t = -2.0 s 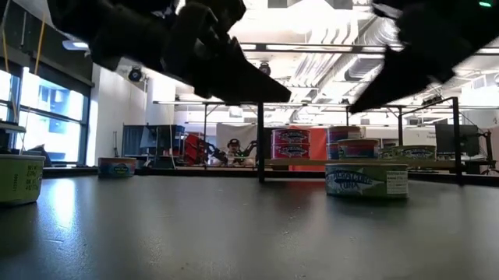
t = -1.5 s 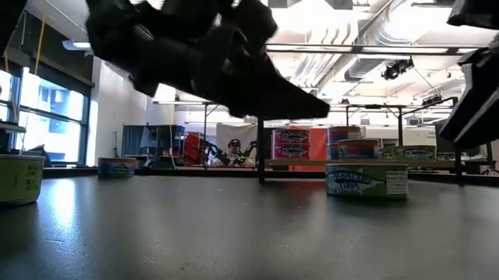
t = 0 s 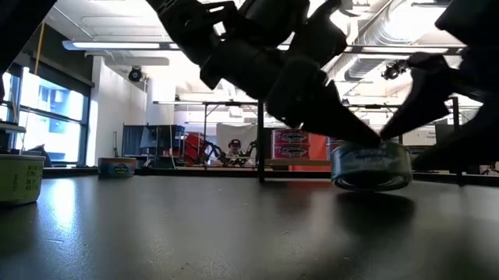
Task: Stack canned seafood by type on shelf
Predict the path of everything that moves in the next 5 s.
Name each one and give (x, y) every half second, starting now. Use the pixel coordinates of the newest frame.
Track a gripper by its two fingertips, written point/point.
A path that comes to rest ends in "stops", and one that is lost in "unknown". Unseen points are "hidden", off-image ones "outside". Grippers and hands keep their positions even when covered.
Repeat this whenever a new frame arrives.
green albacore tuna can: (371, 167) (376, 160) (384, 143) (416, 93) (390, 104) (389, 113) (393, 124) (393, 131) (392, 139) stops
left gripper: (380, 144)/(373, 144) (383, 126)/(376, 128) (360, 119)/(354, 121) (320, 137)/(315, 140) (326, 116)/(322, 119) (326, 113)/(322, 116) (315, 124)/(311, 126) (317, 122)/(313, 124) (318, 120)/(314, 122) (318, 120)/(314, 122) (299, 110)/(295, 113)
right gripper: (381, 136)/(412, 166) (380, 128)/(381, 164) (386, 114)/(383, 141) (406, 75)/(407, 95) (385, 90)/(380, 106) (386, 100)/(380, 116) (391, 113)/(385, 129) (391, 122)/(386, 137) (391, 131)/(388, 146) (389, 120)/(388, 129) (364, 108)/(366, 115)

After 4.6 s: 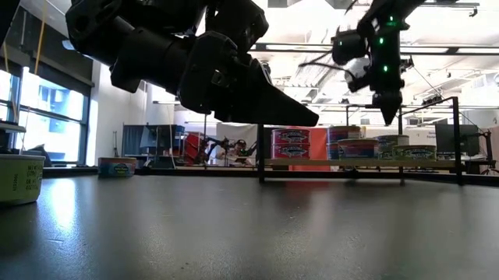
blue and red seafood can: (117, 167) (117, 167) (117, 167) (117, 167) (117, 167) (144, 165) (178, 163) (212, 161) (222, 160) (220, 135) (208, 86)
left gripper: (318, 120)/(314, 122) (293, 107)/(289, 110) (195, 115)/(192, 114) (150, 136)/(140, 131) (139, 156)/(128, 152) (160, 155)/(149, 152) (189, 148)/(178, 147) (217, 141)/(206, 142) (221, 157)/(212, 154) (216, 133)/(207, 131) (201, 69)/(197, 97)
right gripper: (389, 117)/(388, 126) (357, 106)/(359, 113) (346, 124)/(349, 130) (369, 144)/(374, 152) (374, 146)/(379, 154) (372, 144)/(378, 152) (370, 141)/(376, 150) (368, 139)/(375, 149) (365, 136)/(374, 147) (353, 121)/(358, 129) (276, 59)/(283, 91)

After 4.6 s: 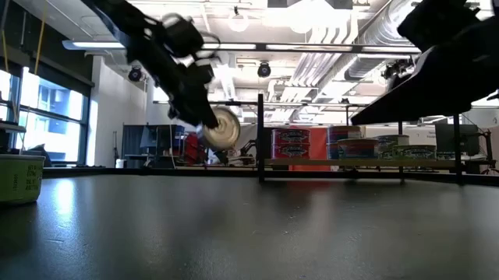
blue and red seafood can: (219, 129) (205, 75) (208, 70) (210, 65) (214, 74) (221, 139) (227, 169) (229, 171) (245, 171) (268, 168) (286, 153)
left gripper: (215, 126)/(206, 124) (198, 54)/(195, 90) (202, 48)/(200, 89) (206, 42)/(205, 87) (210, 44)/(210, 91) (212, 82)/(214, 119) (209, 125)/(208, 139) (218, 142)/(208, 150) (243, 145)/(233, 155) (269, 145)/(265, 151) (283, 125)/(277, 128)
right gripper: (350, 117)/(354, 124) (258, 44)/(266, 82) (246, 44)/(250, 83) (234, 44)/(234, 84) (228, 51)/(226, 88) (243, 87)/(246, 107) (298, 145)/(301, 158) (342, 162)/(345, 170) (369, 109)/(373, 115) (387, 61)/(395, 66) (355, 102)/(372, 109)

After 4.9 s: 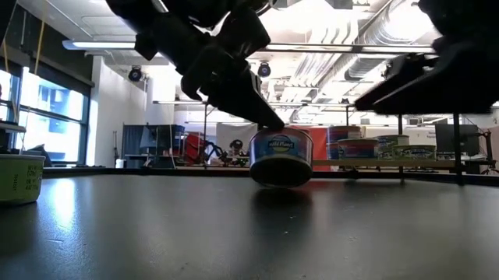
blue and red seafood can: (281, 157) (304, 137) (327, 118) (350, 98) (352, 108) (355, 119) (357, 129) stops
green tuna can: (14, 180) (14, 180) (14, 180) (14, 180) (14, 180) (14, 180) (14, 180) (14, 180) (14, 180) (81, 181) (245, 183)
left gripper: (284, 125)/(278, 129) (278, 122)/(273, 126) (272, 120)/(267, 123) (266, 117)/(262, 120) (277, 110)/(273, 113) (287, 103)/(284, 106) (298, 96)/(295, 100) (240, 98)/(236, 100) (196, 100)/(193, 101) outside (217, 158)/(208, 160)
right gripper: (355, 104)/(373, 110) (357, 94)/(367, 104) (358, 83)/(361, 99) (360, 73)/(355, 93) (359, 85)/(358, 107) (358, 97)/(361, 120) (357, 109)/(365, 133) (332, 95)/(336, 116) (305, 101)/(311, 118) (292, 120)/(303, 130) (314, 115)/(323, 124)

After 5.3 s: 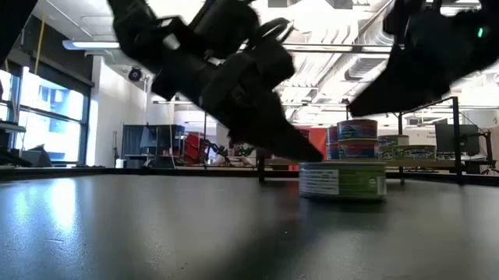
green tuna can: (342, 181) (331, 181) (323, 180) (323, 180) (323, 180) (322, 177) (322, 172) (324, 165) (291, 151) (319, 139) (385, 110)
left gripper: (323, 157)/(318, 161) (285, 164)/(280, 167) (259, 167)/(254, 170) (282, 154)/(274, 158) (305, 140)/(295, 146) (315, 146)/(307, 151) (323, 156)/(317, 161) (325, 142)/(319, 149) (281, 117)/(276, 124) (276, 129)/(272, 133) (278, 125)/(274, 130)
right gripper: (348, 107)/(353, 115) (384, 144)/(390, 151) (409, 171)/(416, 178) (393, 163)/(403, 169) (377, 154)/(391, 160) (369, 148)/(390, 161) (363, 142)/(392, 166) (353, 148)/(368, 187) (312, 129)/(310, 171) (322, 112)/(316, 143) (386, 89)/(381, 113)

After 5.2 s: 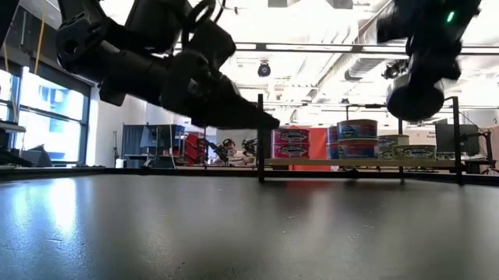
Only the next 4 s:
green tuna can: (416, 97) (423, 116) (416, 123) (411, 130) (412, 136) stops
left gripper: (279, 122)/(276, 127) (281, 116)/(278, 121) (281, 115)/(278, 120) (281, 114)/(278, 120) (282, 113)/(279, 119) (283, 109)/(280, 114) (286, 101)/(283, 107) (285, 91)/(282, 98) (270, 68)/(267, 75)
right gripper: (417, 79)/(413, 101) (425, 100)/(425, 123) (417, 108)/(417, 132) (411, 115)/(411, 138) (411, 121)/(410, 138) (405, 95)/(399, 110) (396, 42)/(390, 69) (406, 41)/(431, 74) (426, 43)/(427, 84)

